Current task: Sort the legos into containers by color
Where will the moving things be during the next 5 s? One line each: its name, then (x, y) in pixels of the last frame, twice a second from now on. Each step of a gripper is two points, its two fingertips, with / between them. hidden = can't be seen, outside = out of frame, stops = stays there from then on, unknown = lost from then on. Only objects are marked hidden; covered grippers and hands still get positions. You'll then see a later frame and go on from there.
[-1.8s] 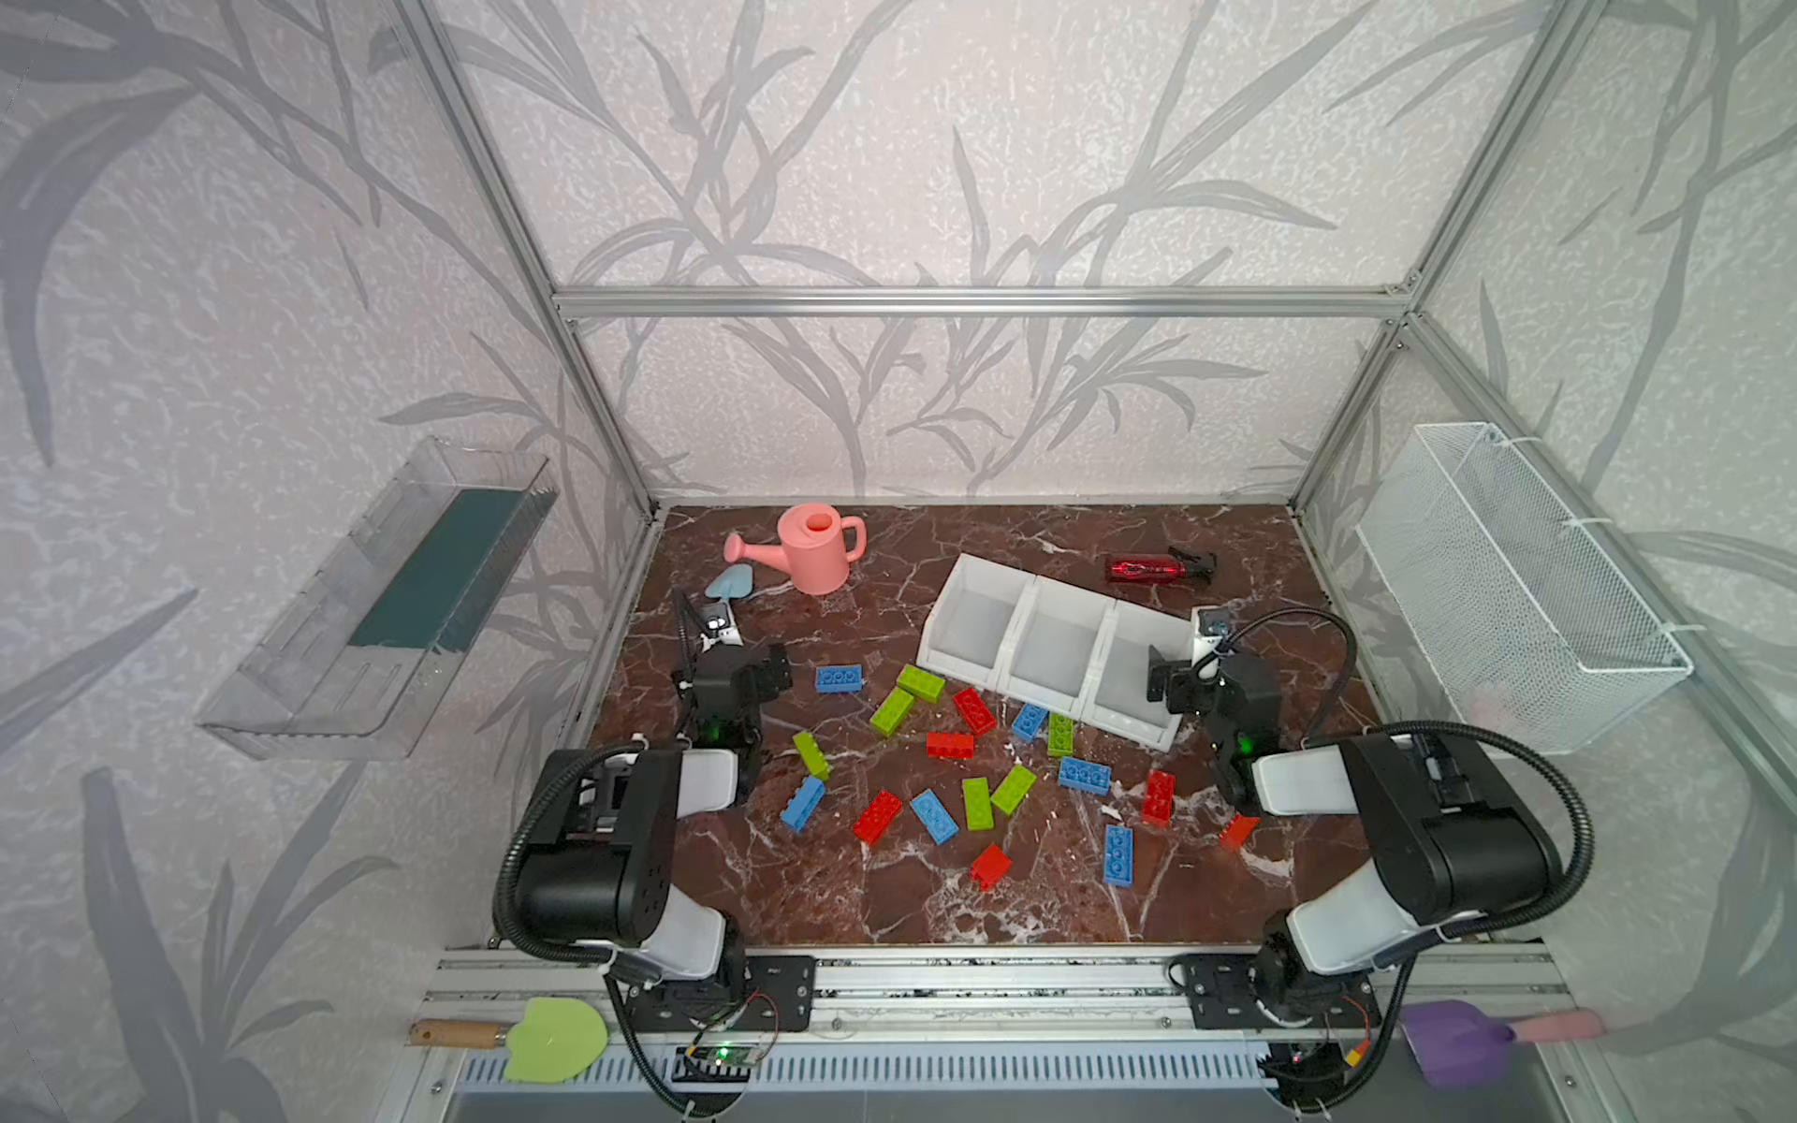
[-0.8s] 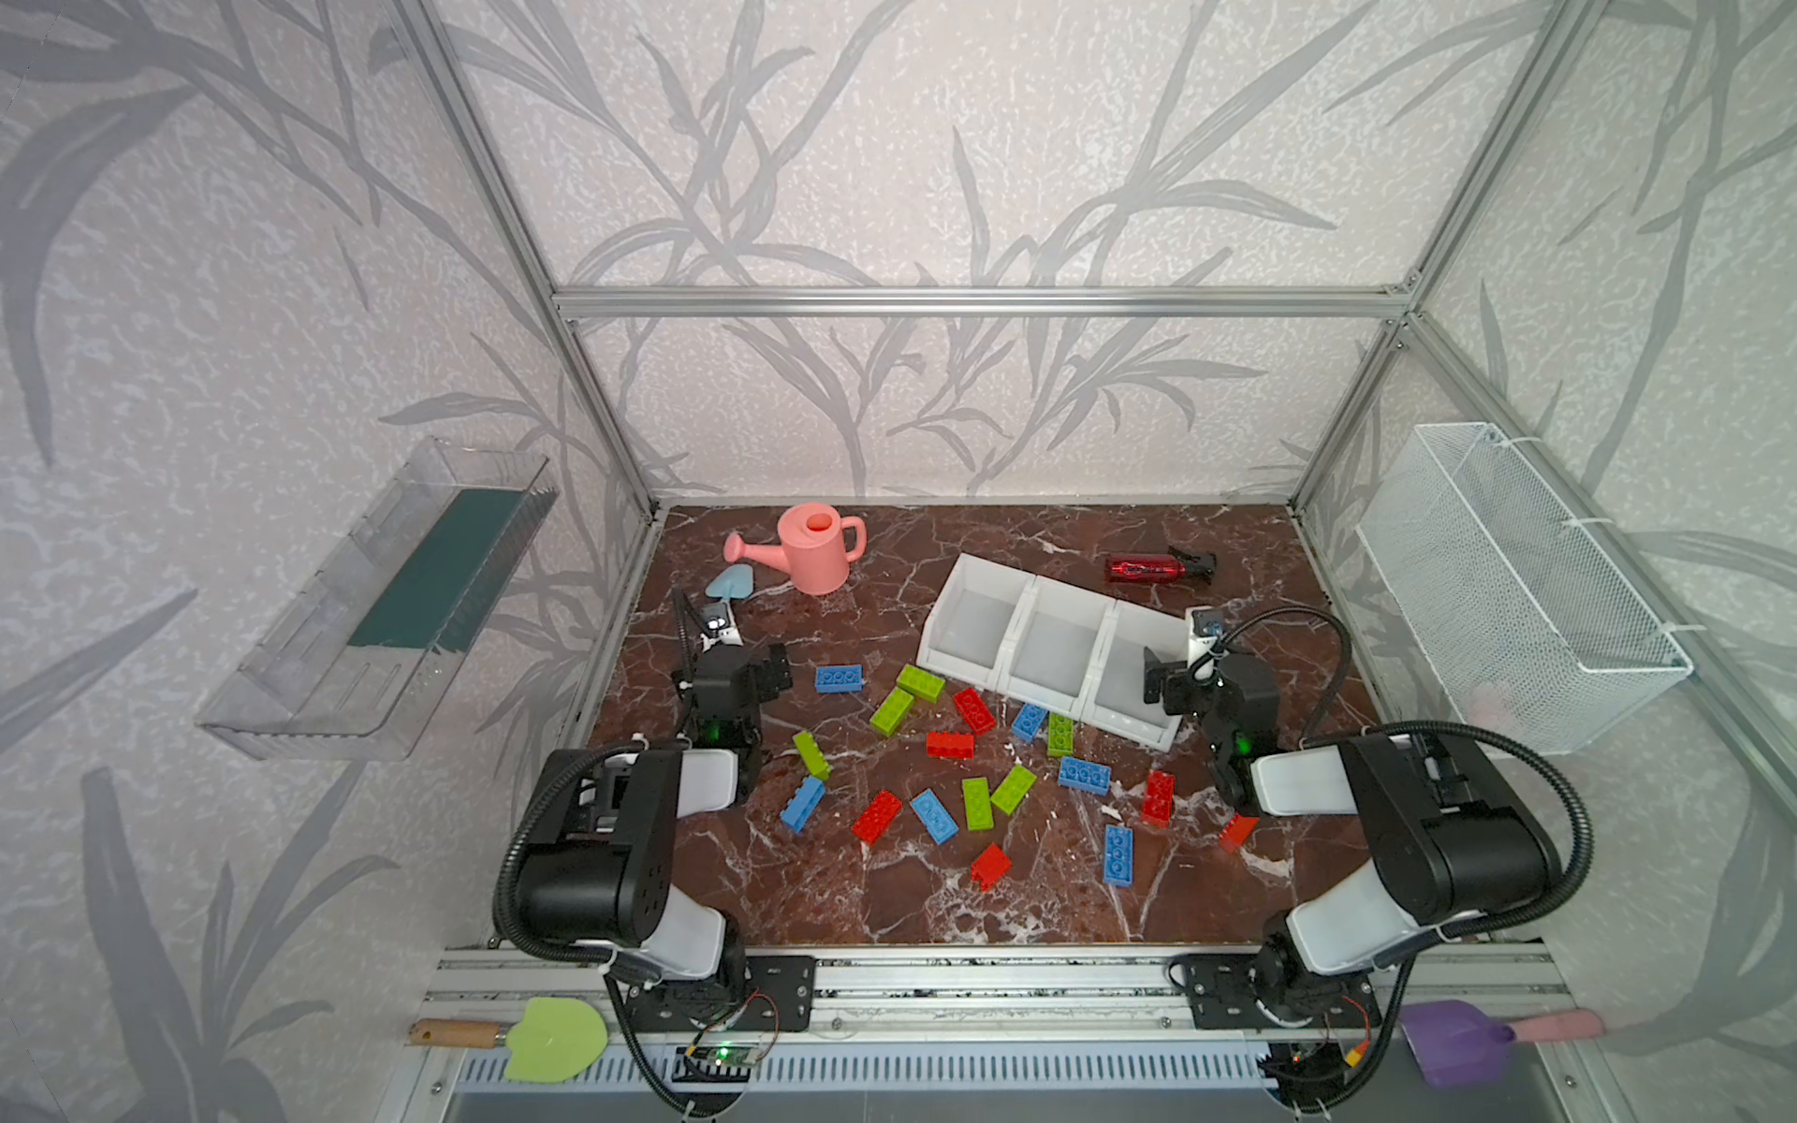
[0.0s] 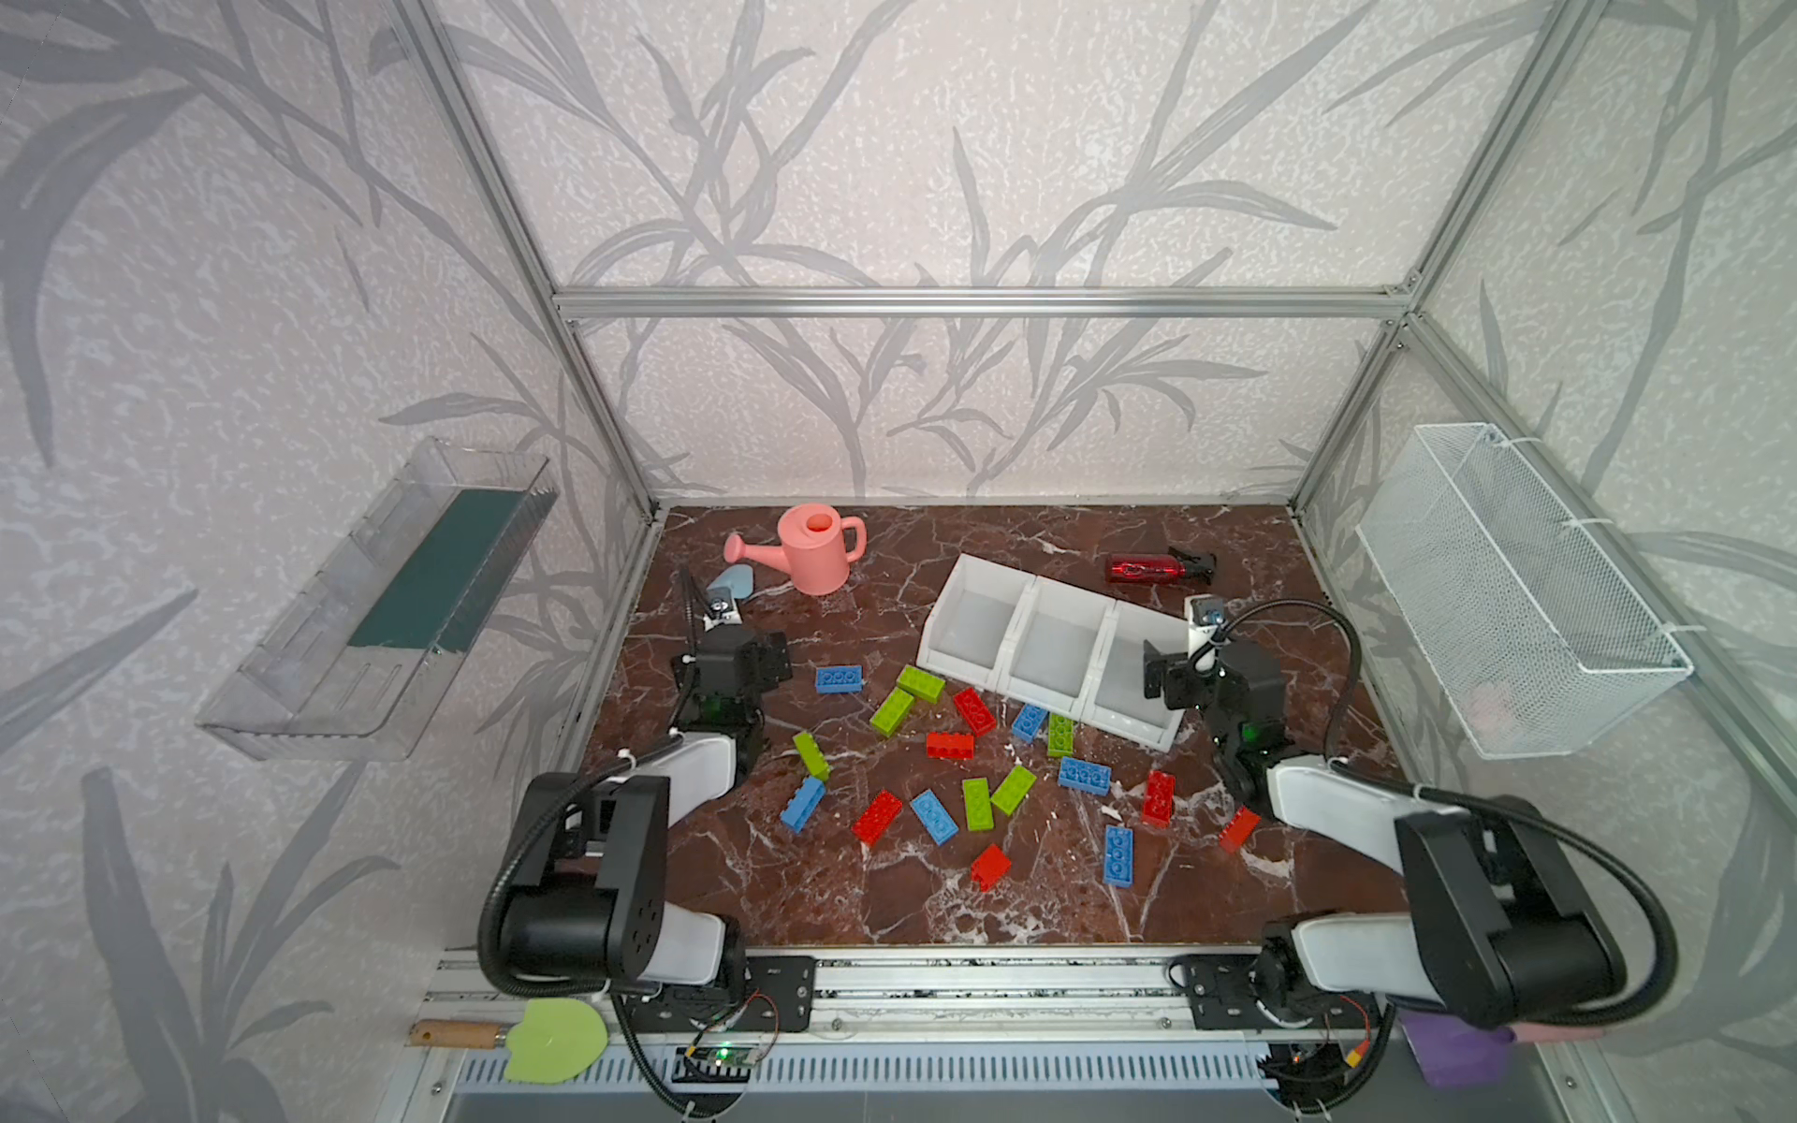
red lego brick: (1157, 795) (1157, 795) (1157, 795) hidden hidden hidden hidden (1120, 649) (1118, 658) (1133, 668) (1140, 671)
robot's left gripper: (697, 646)/(765, 635) (718, 589)/(797, 574) (737, 703)/(816, 696) (758, 713)/(836, 713) (757, 712)/(835, 712) (757, 716)/(836, 716) (763, 728)/(839, 728) (773, 753)/(847, 752) (792, 766)/(862, 766) (823, 788)/(888, 795) (842, 812)/(898, 823)
robot's right gripper: (1149, 643)/(1219, 635) (1181, 653)/(1252, 667) (1158, 768)/(1213, 785) (1147, 793)/(1196, 812) (1145, 800)/(1174, 811) (1137, 767)/(1161, 773) (1124, 670)/(1147, 675) (1107, 651)/(1128, 657) (1100, 644)/(1133, 654) (1115, 633)/(1157, 643) (1129, 674)/(1169, 683)

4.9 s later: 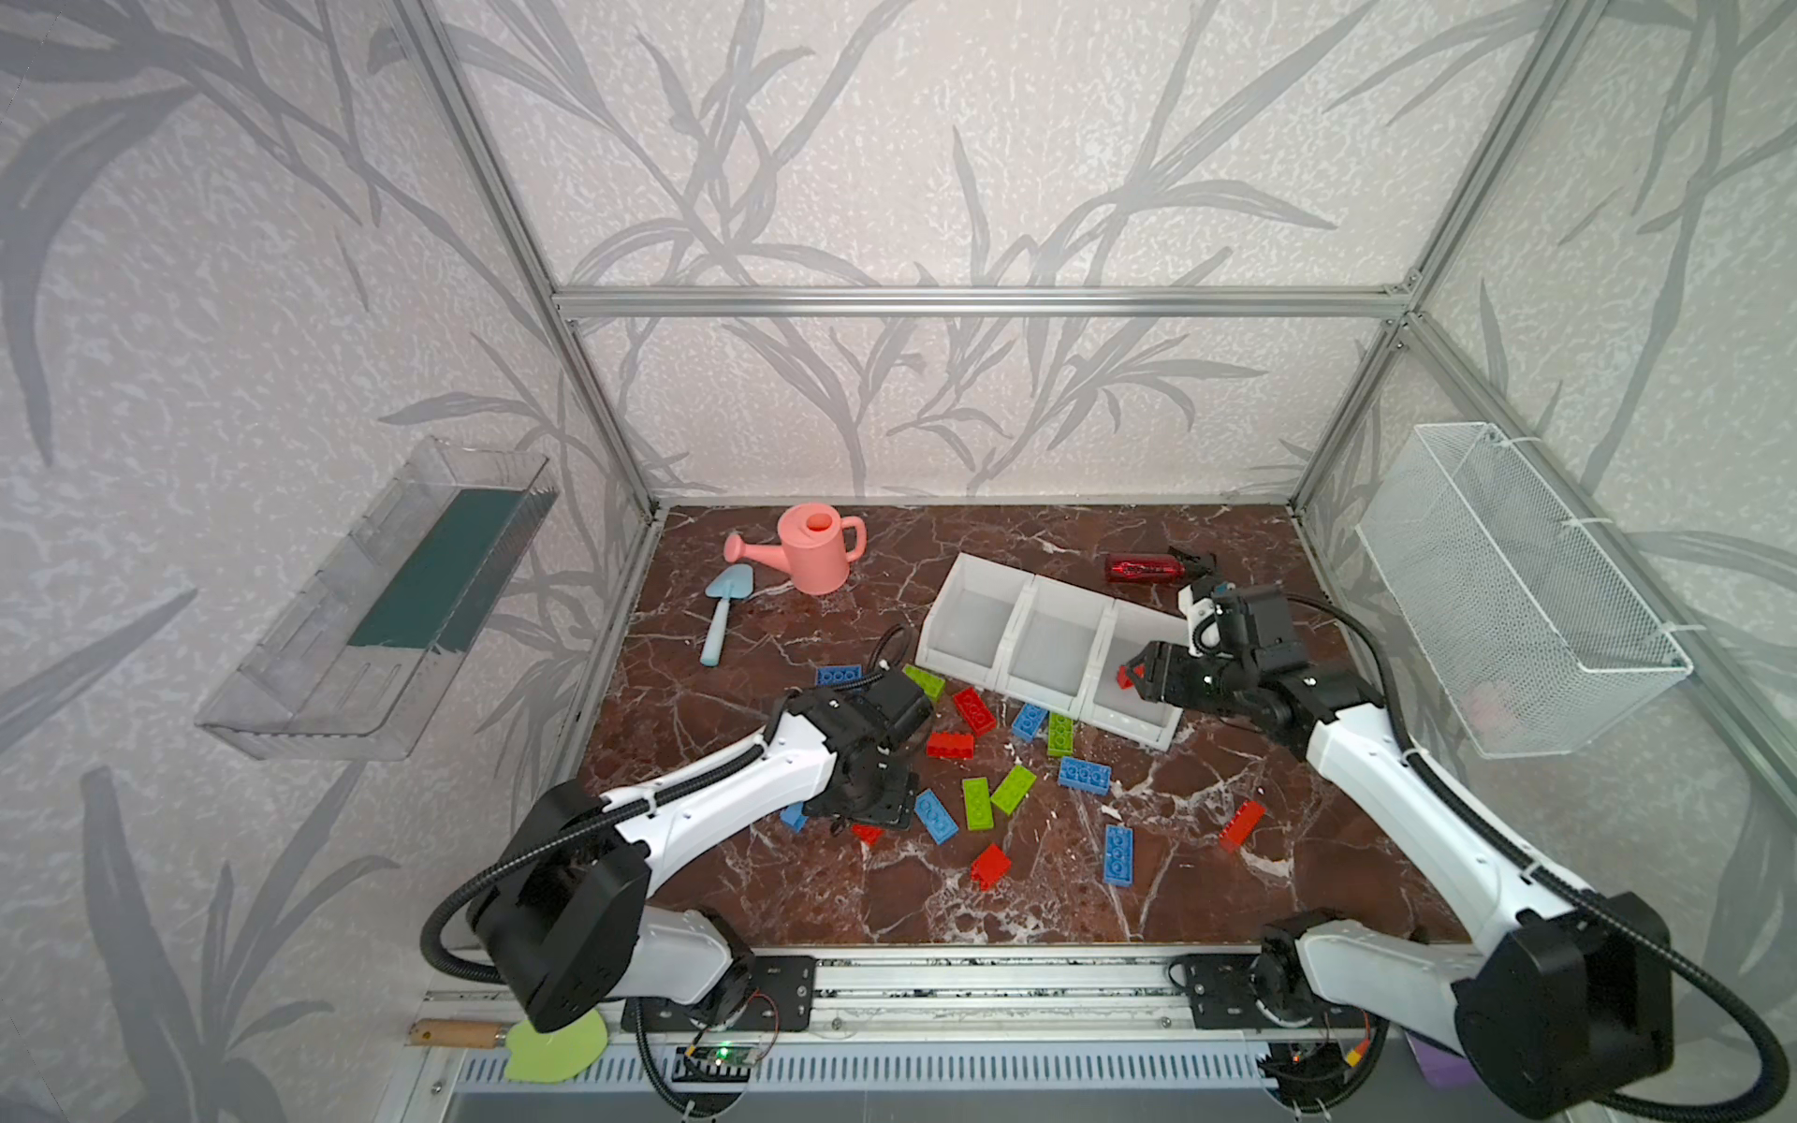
red lego brick: (876, 817) (878, 819) (881, 807) hidden hidden hidden hidden (1140, 704) stops
robot's left gripper: (840, 807)/(899, 818) (854, 824)/(890, 832) (864, 824)/(885, 828) (919, 715)/(940, 720) (1031, 619)/(1051, 624) (1124, 627)/(1142, 633) (1124, 647)/(1151, 654) (1117, 632)/(1162, 644) (1059, 641)/(1110, 657) (987, 715)/(1036, 729) (943, 734)/(993, 747)
robot's right gripper: (1127, 668)/(1168, 678) (1130, 684)/(1170, 693) (1132, 684)/(1172, 692) (1139, 712)/(1181, 721) (1149, 737)/(1190, 749) (1151, 758)/(1192, 772) (1170, 774)/(1215, 794) (1219, 782)/(1277, 819) (1234, 797)/(1290, 844) (1214, 800)/(1257, 839) (1219, 807)/(1238, 824)

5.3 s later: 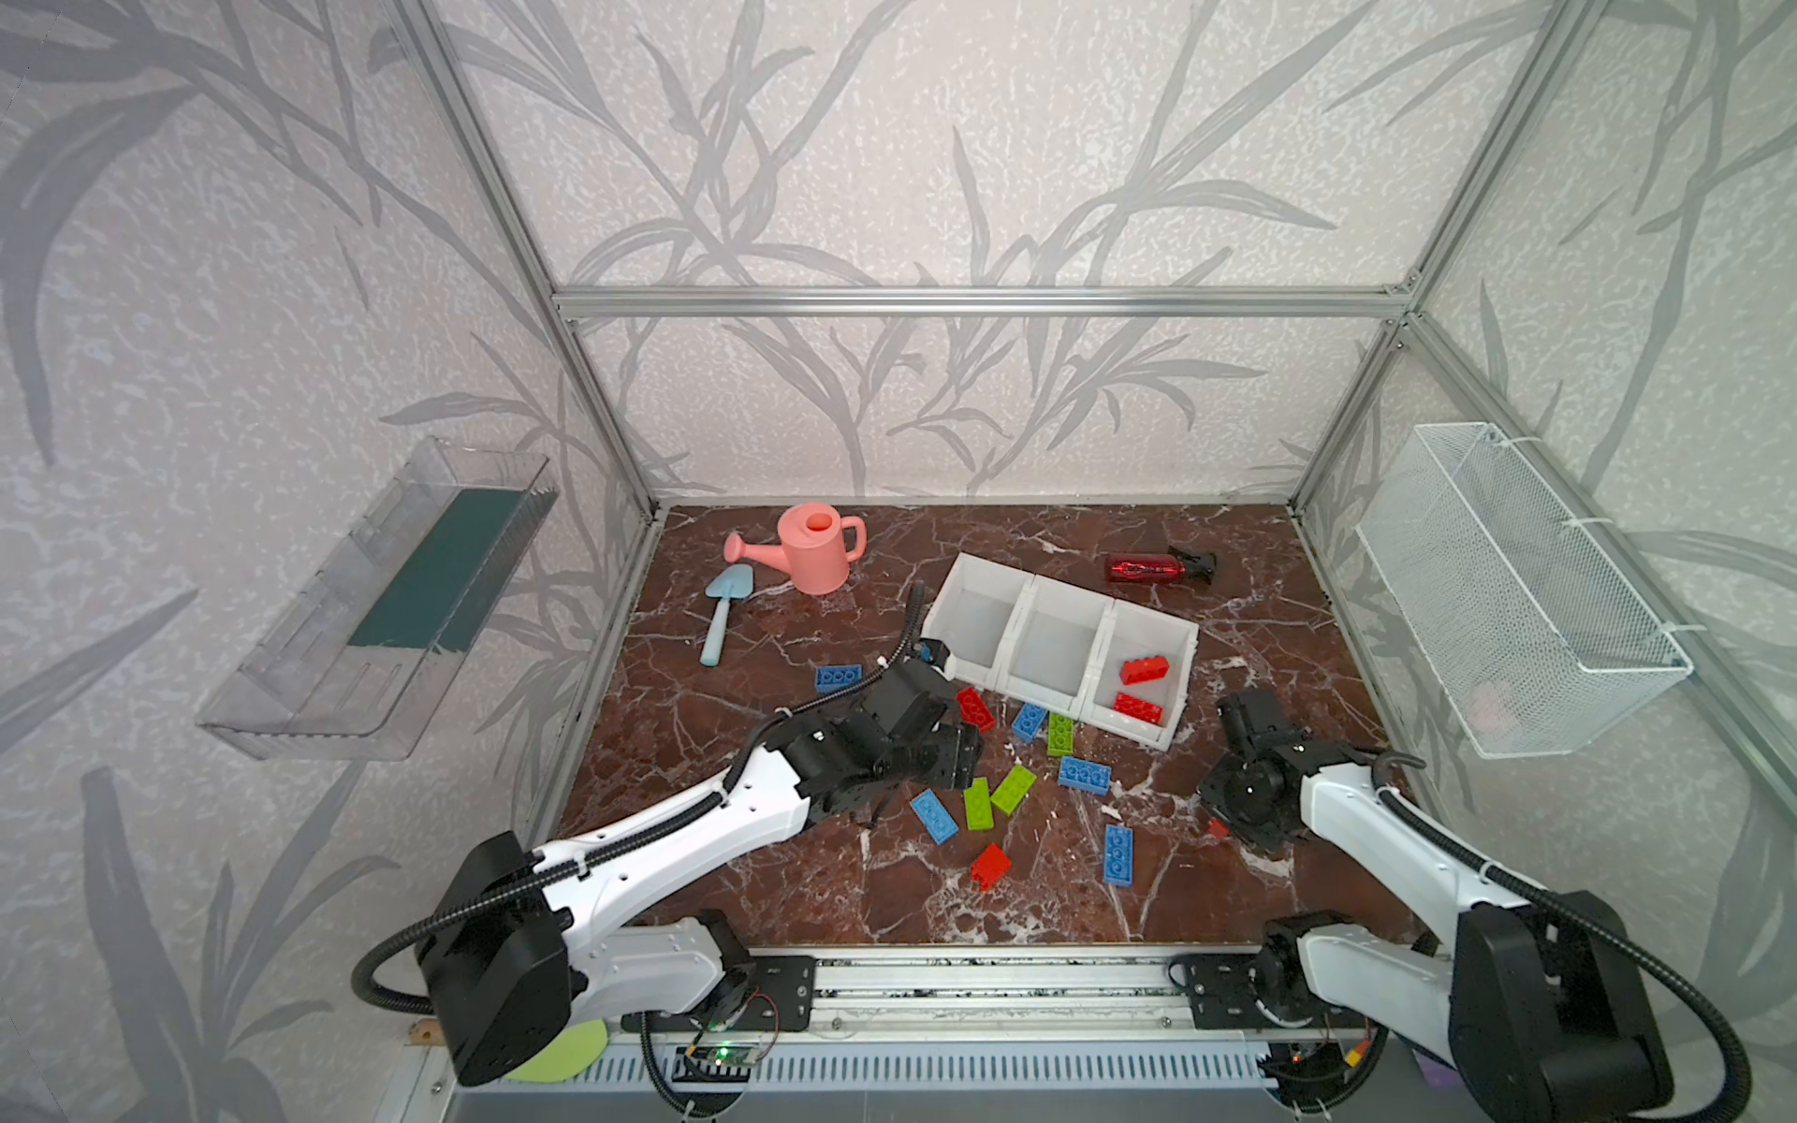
red lego brick: (1227, 817) hidden (1188, 677) (1142, 658) (1115, 674) stops
robot's left gripper: (930, 736)/(980, 748) (891, 753)/(943, 761) (863, 775)/(927, 781) (857, 785)/(924, 791) (856, 783)/(927, 788) (879, 757)/(951, 764) (911, 745)/(978, 751) (924, 745)/(979, 750) (931, 742)/(971, 746) (966, 689)/(1008, 696) (1052, 628)/(1094, 637)
robot's right gripper: (1220, 807)/(1235, 820) (1213, 743)/(1228, 752) (1173, 669)/(1188, 676) (1137, 639)/(1151, 646) (1123, 624)/(1155, 640) (1120, 645)/(1169, 664) (1137, 693)/(1191, 708) (1135, 702)/(1190, 715) (1133, 703)/(1186, 716) (1138, 720)/(1191, 739) (1142, 744)/(1195, 765)

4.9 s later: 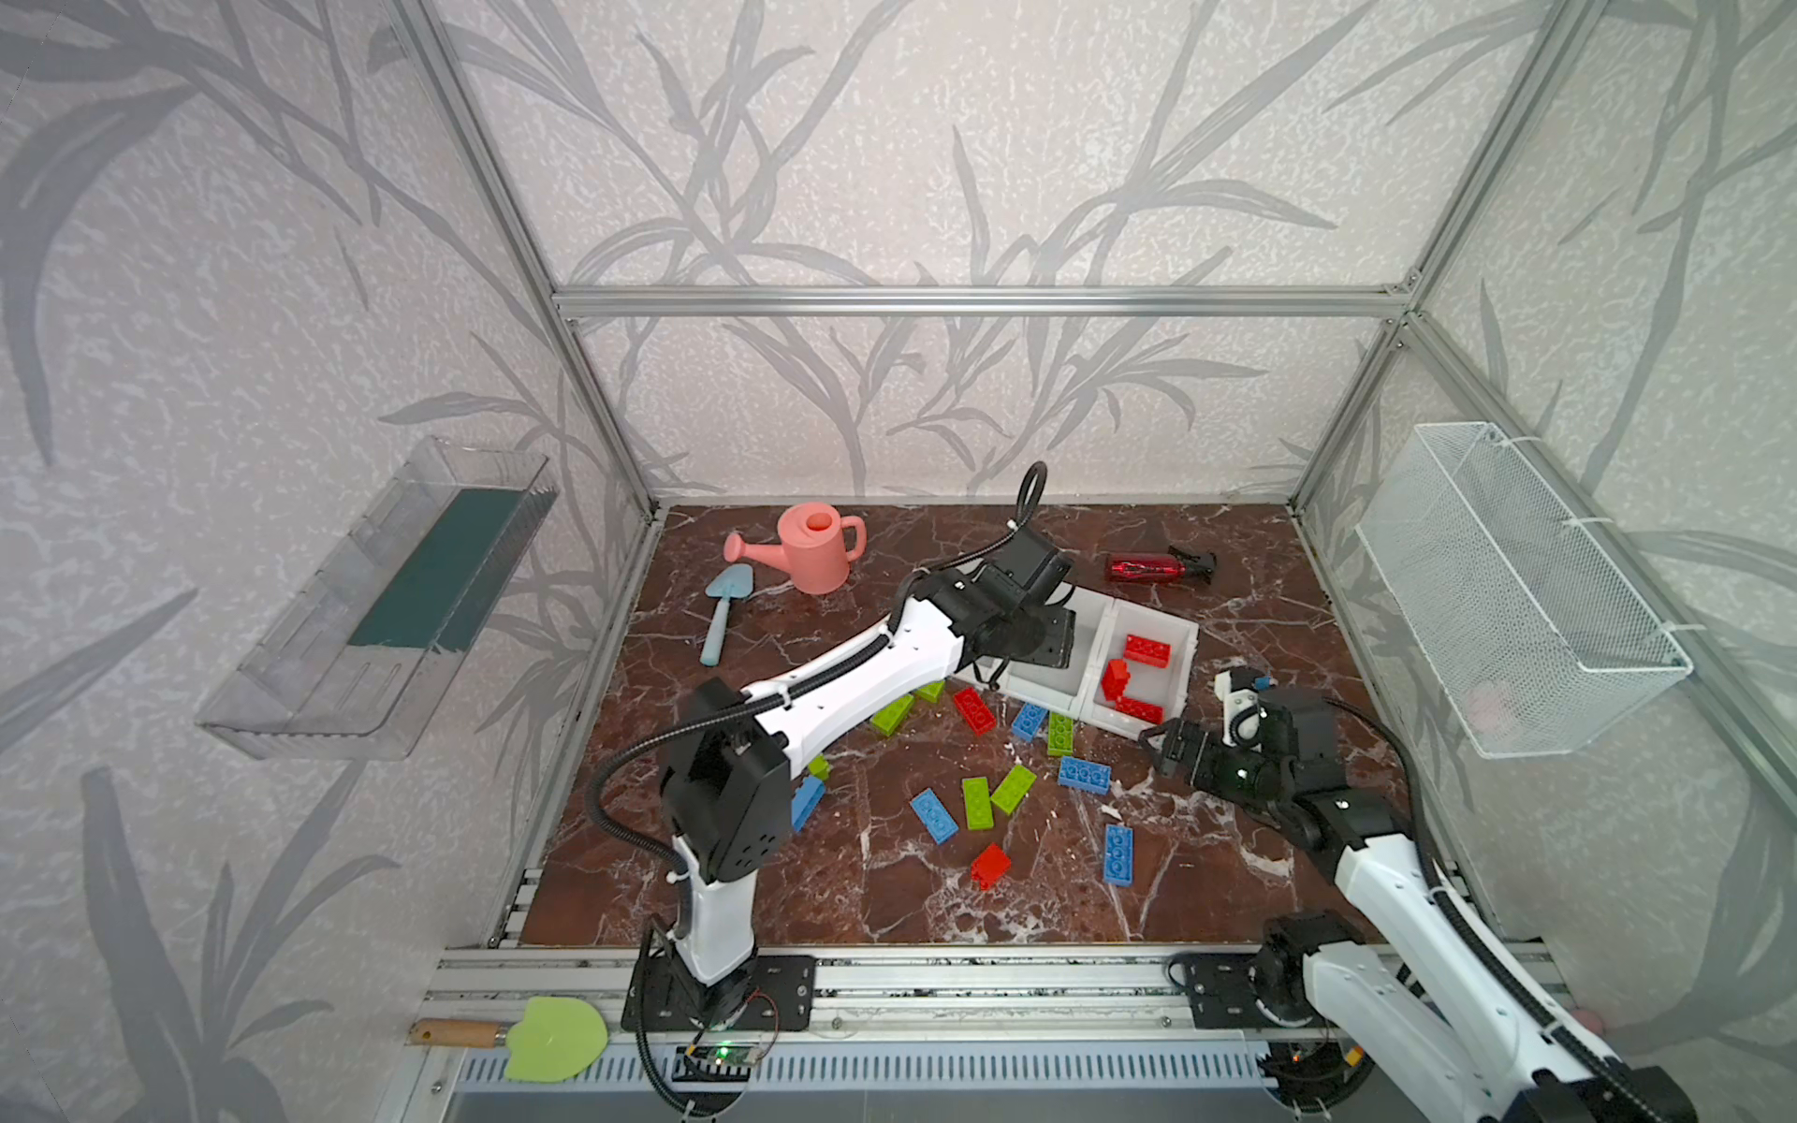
short red lego brick: (988, 865) (988, 865) (988, 865) (988, 865) (988, 865) (988, 865) hidden hidden hidden hidden (1078, 724)
robot's left gripper: (1026, 636)/(1069, 644) (1116, 614)/(1157, 625) (1140, 644)/(1178, 656) (1140, 630)/(1197, 648) (1119, 597)/(1180, 617) (1000, 598)/(1066, 613) (868, 656)/(935, 658) (823, 703)/(891, 702) (813, 719)/(881, 715) (814, 722)/(882, 718) (822, 715)/(897, 713)
robot's right gripper: (1142, 737)/(1195, 759) (1134, 754)/(1183, 773) (1128, 766)/(1172, 784) (1110, 778)/(1153, 789) (1080, 812)/(1130, 806) (1029, 837)/(1079, 805) (975, 874)/(1019, 824) (967, 887)/(1003, 841) (981, 877)/(1001, 850) (981, 856)/(1004, 830) (1039, 739)/(1066, 728)

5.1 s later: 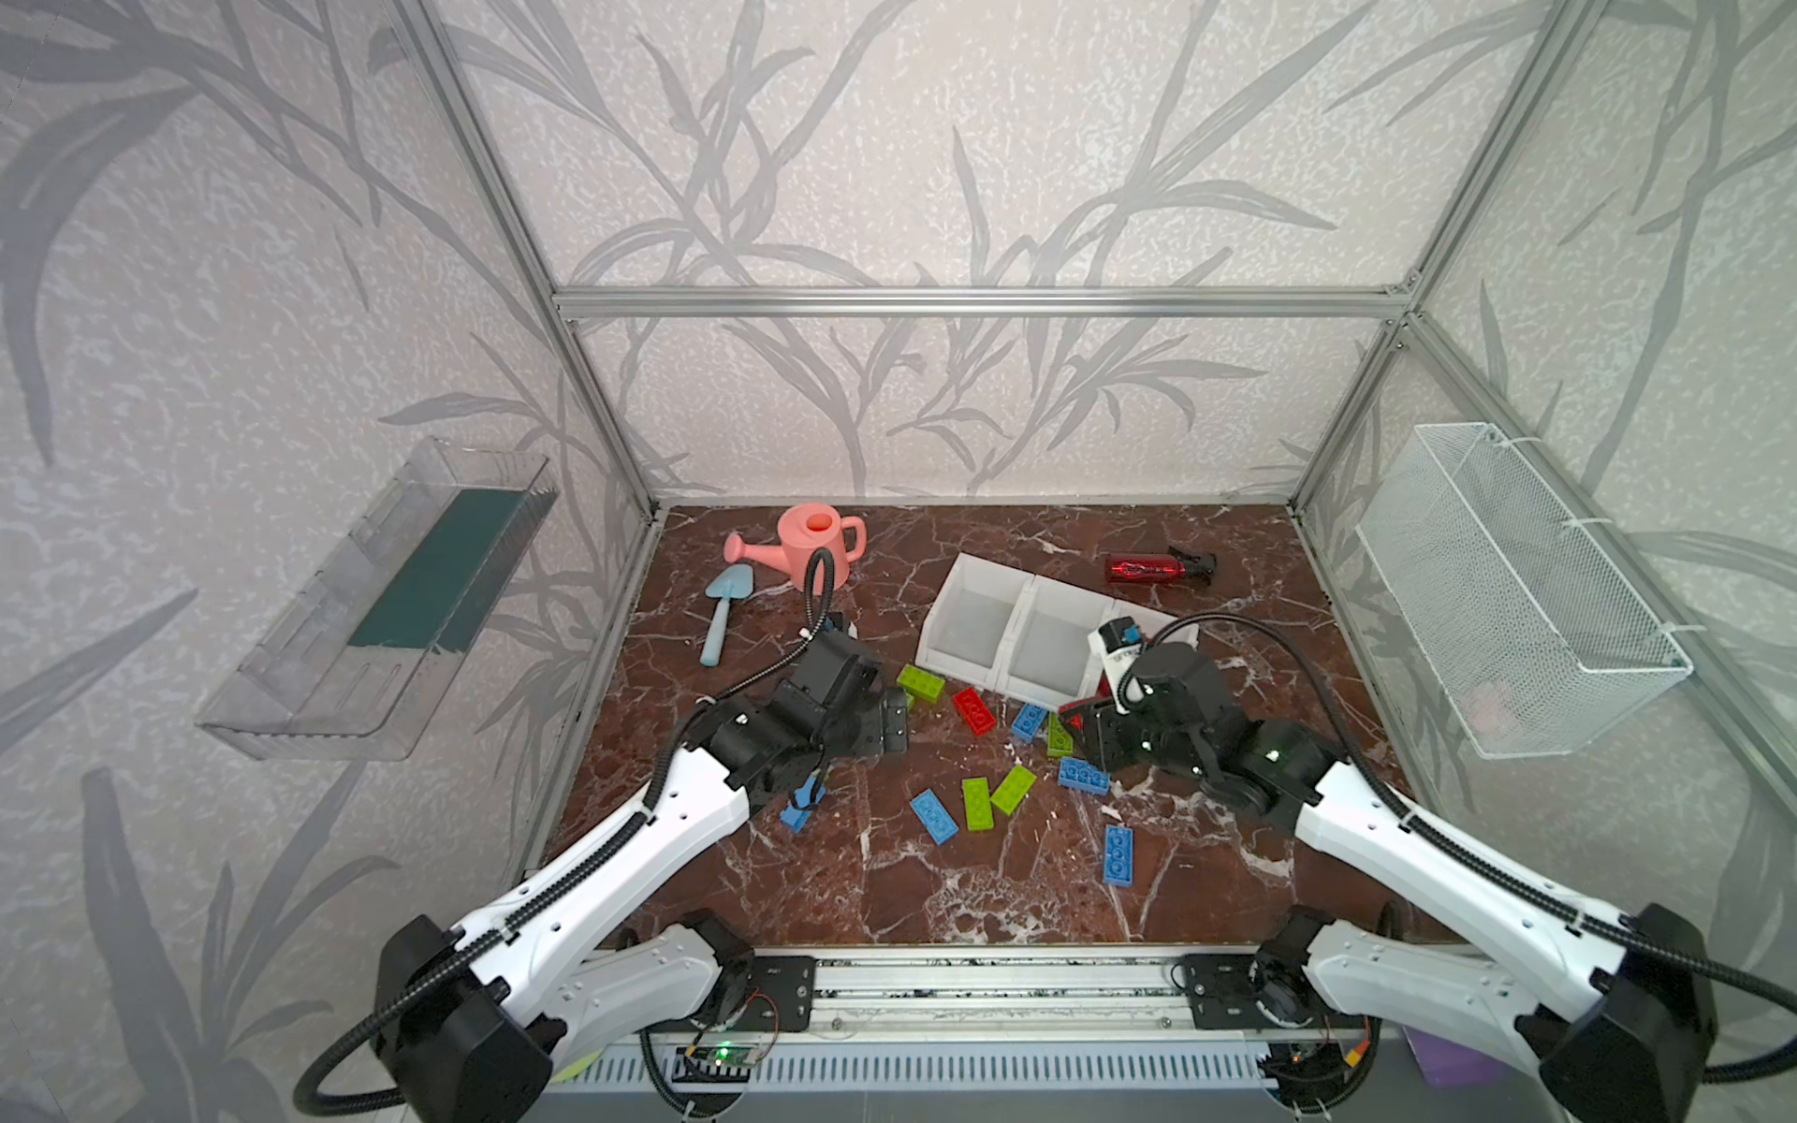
short red lego brick: (1078, 724) (1147, 679) (1164, 675) (1153, 674) stops
robot's left gripper: (825, 713)/(899, 711) (845, 710)/(917, 711) (868, 712)/(939, 715) (873, 716)/(943, 719) (888, 711)/(957, 706) (920, 712)/(986, 705) (933, 713)/(994, 705) (939, 720)/(979, 715) (942, 724)/(962, 722) (956, 712)/(976, 712) (1014, 668)/(1034, 669)
robot's right gripper: (1062, 719)/(1090, 710) (1137, 673)/(1165, 677) (1158, 668)/(1185, 678) (1143, 659)/(1185, 675) (1148, 651)/(1192, 666) (1158, 680)/(1202, 694) (1151, 691)/(1193, 702) (1147, 694)/(1187, 703) (1145, 700)/(1185, 708) (1142, 704)/(1180, 712) (1148, 728)/(1186, 736)

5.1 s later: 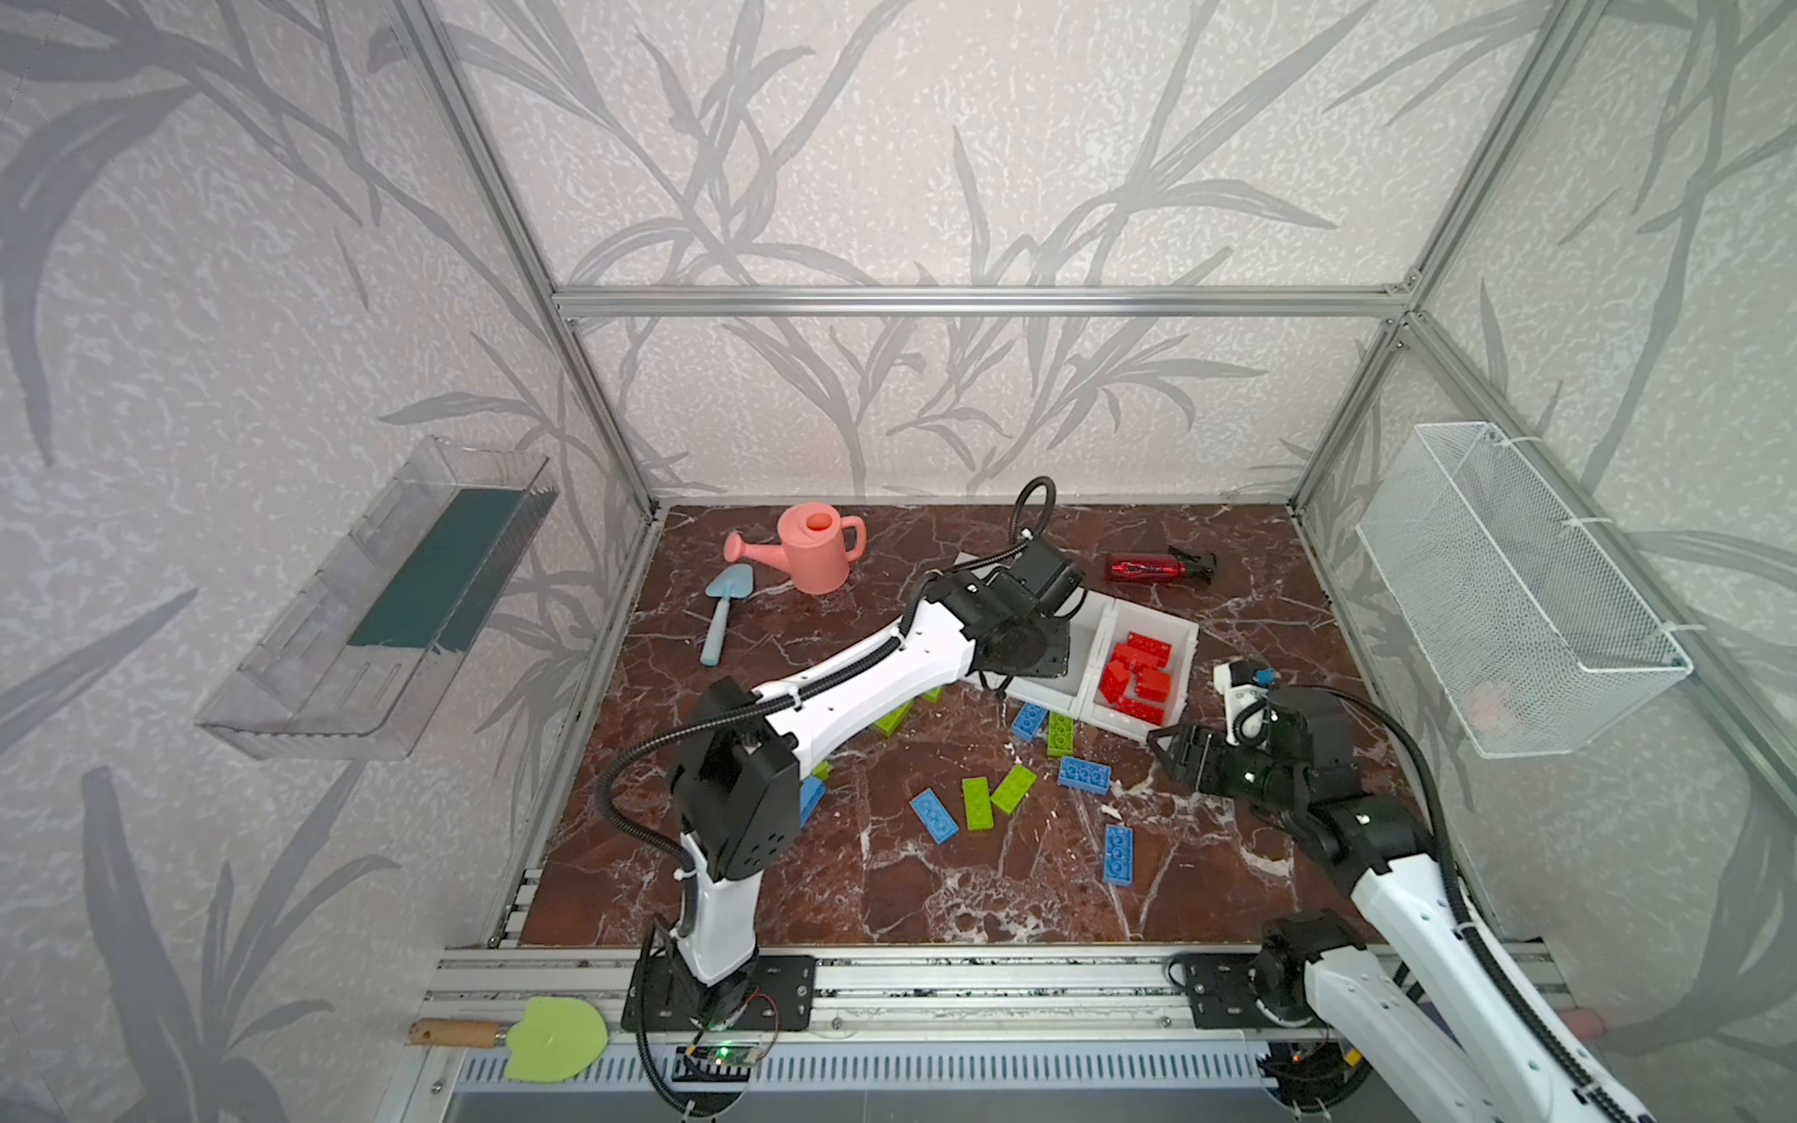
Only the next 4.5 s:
robot's left gripper: (1032, 656)/(1053, 658) (1124, 646)/(1144, 649) (1161, 650)/(1180, 653) (1150, 653)/(1180, 657) (1119, 646)/(1173, 656) (1029, 614)/(1090, 623) (911, 683)/(975, 687) (888, 705)/(953, 706) stops
robot's right gripper: (1147, 738)/(1185, 746) (1144, 751)/(1179, 760) (1139, 760)/(1172, 767) (1138, 762)/(1172, 769) (1133, 770)/(1172, 771) (1102, 777)/(1151, 769) (1054, 774)/(1126, 768) (1058, 760)/(1130, 773) stops

